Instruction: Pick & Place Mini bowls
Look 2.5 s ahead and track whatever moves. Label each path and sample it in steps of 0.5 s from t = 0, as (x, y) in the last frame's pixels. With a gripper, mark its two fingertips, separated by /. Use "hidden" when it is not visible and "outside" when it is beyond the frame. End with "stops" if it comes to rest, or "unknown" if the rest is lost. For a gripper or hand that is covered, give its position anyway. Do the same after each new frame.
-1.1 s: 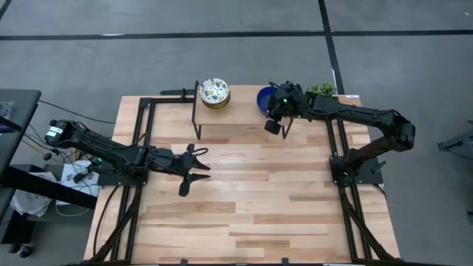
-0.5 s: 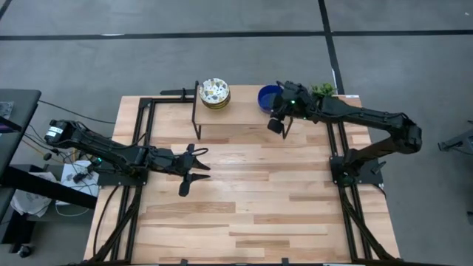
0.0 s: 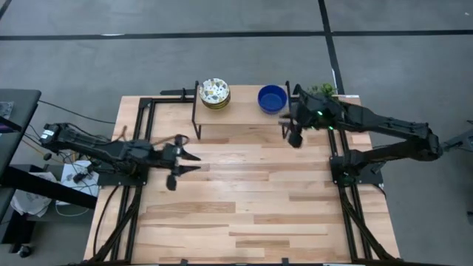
robot's left gripper: (203, 161)/(202, 167) (182, 159)/(180, 165) (186, 163)/(184, 169) (186, 162)/(185, 168) (189, 165)/(188, 171) (193, 169)/(192, 174)
robot's right gripper: (278, 121)/(279, 117) (293, 157)/(292, 152) (298, 165)/(297, 160) stops

